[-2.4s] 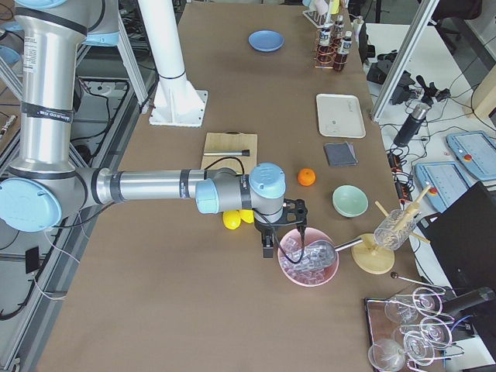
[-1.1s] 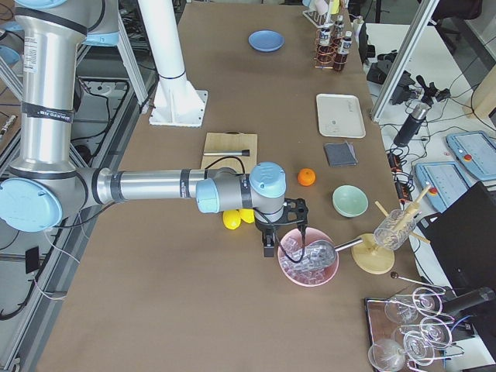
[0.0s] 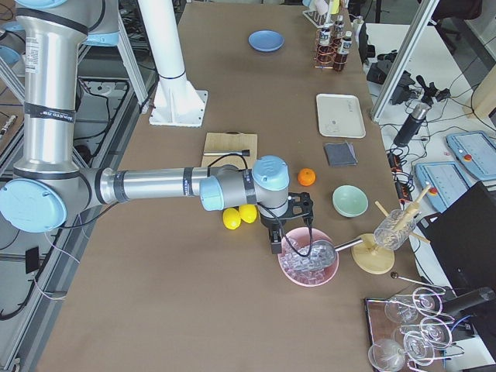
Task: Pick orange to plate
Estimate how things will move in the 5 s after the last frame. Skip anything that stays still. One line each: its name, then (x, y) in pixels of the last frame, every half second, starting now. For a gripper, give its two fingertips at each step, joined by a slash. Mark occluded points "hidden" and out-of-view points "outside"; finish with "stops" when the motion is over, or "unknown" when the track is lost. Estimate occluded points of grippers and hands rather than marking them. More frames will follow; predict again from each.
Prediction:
blue plate: (266, 40) (266, 40) (266, 40) (266, 40) (266, 40) (266, 41) (266, 42) (270, 43) (279, 49) (279, 73) (278, 97)
robot's left gripper: outside (287, 0)/(283, 7) (281, 20)/(277, 26) (274, 30)/(270, 35) (269, 34)/(267, 36) (268, 35)/(267, 35) (268, 36)/(268, 36) (272, 37)/(272, 37) (279, 49)/(279, 49) (279, 76)/(279, 76) (273, 95)/(273, 95)
robot's right gripper: (275, 223)/(277, 249) (282, 200)/(287, 224) (286, 186)/(288, 209) stops

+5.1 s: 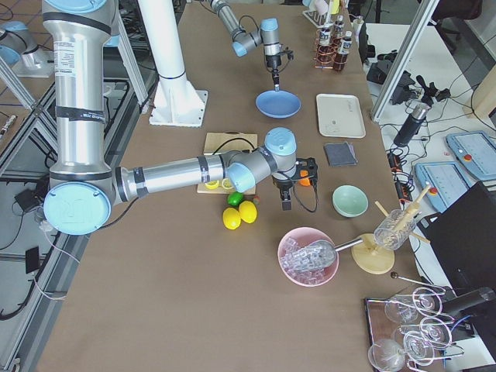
orange: (306, 177) (306, 177) (306, 177) (306, 177) (306, 177) (306, 177) (307, 174) (307, 168) (308, 162) (300, 136) (290, 111)
robot's left gripper: (272, 97)/(272, 98) (271, 99)/(271, 100) (277, 75)/(277, 80) (282, 38)/(280, 44) (281, 16)/(278, 21) (278, 13)/(274, 18) stops
robot's right gripper: (284, 186)/(286, 208) (284, 186)/(286, 207) (289, 179)/(292, 200) (296, 166)/(297, 184) (302, 165)/(302, 181) (306, 165)/(307, 182) (306, 170)/(307, 186) (304, 171)/(304, 185) (306, 150)/(305, 163) (293, 112)/(289, 122) (279, 108)/(274, 118)

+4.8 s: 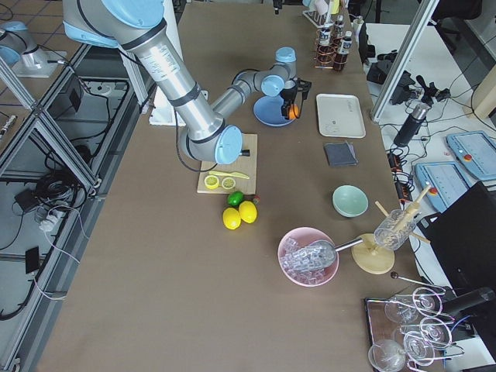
orange: (291, 112) (285, 111) (279, 110) hidden hidden hidden (278, 110) stops
robot's left gripper: (277, 13)/(274, 18) (276, 12)/(273, 17) (276, 12)/(273, 17) (274, 13)/(271, 18) (269, 8)/(266, 13) outside stops
robot's right gripper: (282, 107)/(277, 117) (277, 109)/(273, 119) (278, 103)/(273, 114) (291, 96)/(287, 109) (307, 118)/(305, 133) (305, 150)/(306, 168) (289, 211)/(293, 234) (262, 245)/(263, 273) (256, 255)/(256, 283) stops

